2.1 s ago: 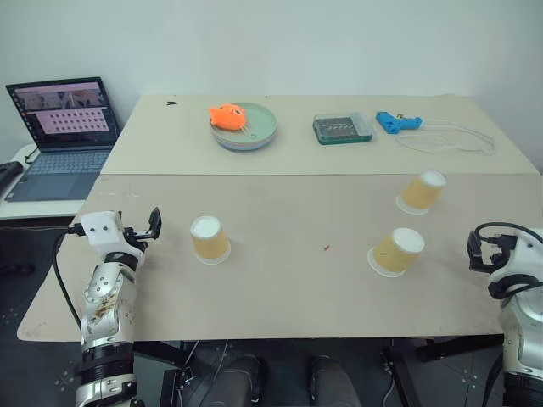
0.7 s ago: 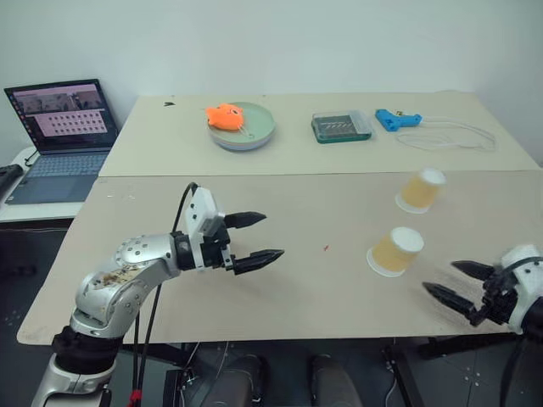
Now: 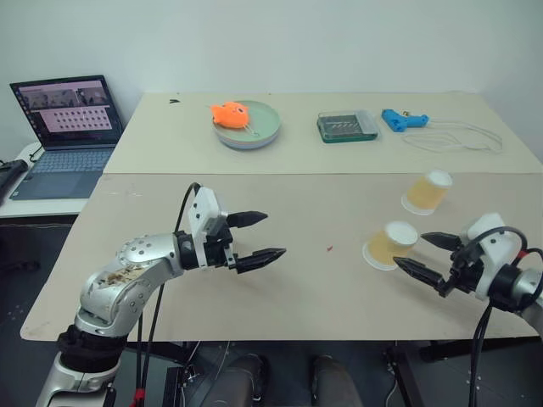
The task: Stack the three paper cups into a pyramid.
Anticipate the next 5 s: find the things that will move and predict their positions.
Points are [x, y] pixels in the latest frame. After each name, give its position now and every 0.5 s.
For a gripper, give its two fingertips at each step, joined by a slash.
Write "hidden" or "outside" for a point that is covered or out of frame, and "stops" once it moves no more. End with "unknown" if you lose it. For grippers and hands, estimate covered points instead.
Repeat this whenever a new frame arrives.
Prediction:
yellow paper cup: [389, 246] [384, 243] [381, 240] [363, 224] [321, 223] [278, 221] [280, 222] stops
yellow paper cup: [425, 192] [424, 191] [423, 191] [421, 190] [419, 189] [417, 187] [417, 187] hidden [419, 189] [417, 188] [412, 186]
left gripper: [286, 249]/[268, 215] [286, 248]/[267, 214] [285, 248]/[266, 214] [285, 248]/[265, 215] [284, 251]/[263, 217] [283, 254]/[261, 219] [283, 250]/[262, 216] [284, 251]/[264, 216] [284, 251]/[262, 215] [282, 249]/[260, 212] [281, 247]/[258, 210]
right gripper: [393, 258]/[420, 236] [383, 245]/[409, 225] [374, 236]/[399, 217] [354, 217]/[377, 198] [312, 218]/[327, 197] [270, 219]/[277, 195] [273, 215]/[281, 188] [314, 204]/[331, 178] [384, 190]/[411, 176] [409, 178]/[439, 171] [403, 172]/[431, 164]

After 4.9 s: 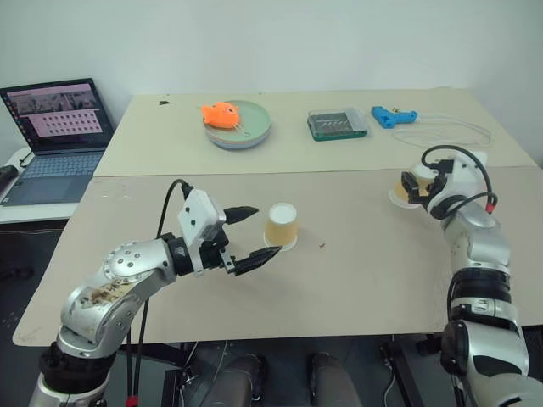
yellow paper cup: [413, 187] [410, 185] [399, 164] [346, 224] [324, 224] [316, 224] [309, 225] [308, 225] [311, 225] stops
left gripper: [282, 247]/[259, 209] [279, 247]/[255, 211] [278, 248]/[255, 211] [279, 249]/[256, 213] [277, 250]/[254, 214] [277, 250]/[253, 214] [277, 249]/[253, 214] [266, 246]/[239, 214] [240, 236]/[204, 215] [214, 227]/[170, 215] [217, 248]/[180, 238]
right gripper: [403, 172]/[432, 165] [400, 170]/[426, 162] [392, 150]/[422, 144] [339, 221]/[355, 199] [316, 223]/[329, 199] [306, 225]/[319, 199] [297, 227]/[309, 199] [298, 228]/[309, 196] [311, 228]/[319, 193] [323, 229]/[329, 189] [322, 225]/[328, 185]

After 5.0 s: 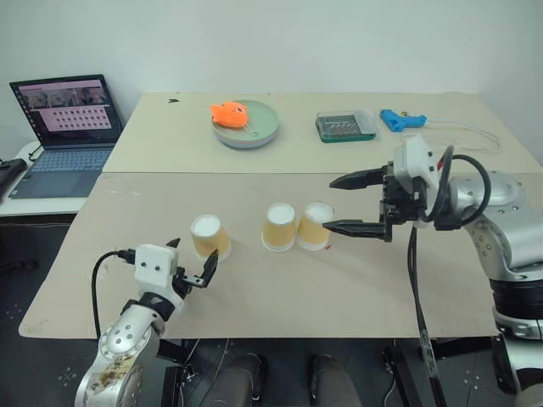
yellow paper cup: [210, 240] [208, 237] [206, 235] [209, 221] [246, 156] [304, 174] [299, 183] [295, 193] [296, 191] [299, 192] [303, 193]
left gripper: [217, 248]/[180, 238] [224, 224]/[189, 211] [223, 221]/[189, 213] [226, 207]/[190, 202] [269, 149]/[238, 127] [327, 172]/[304, 144] [321, 183]/[302, 153] [320, 194]/[313, 164] [318, 184]/[309, 156] [253, 175]/[234, 158] [176, 178]/[146, 177]
right gripper: [322, 225]/[328, 185] [322, 220]/[331, 181] [322, 220]/[331, 181] [322, 219]/[333, 180] [329, 218]/[343, 181] [340, 219]/[357, 187] [340, 219]/[358, 187] [340, 219]/[358, 187] [340, 219]/[358, 187] [362, 208]/[383, 184] [389, 194]/[415, 180]

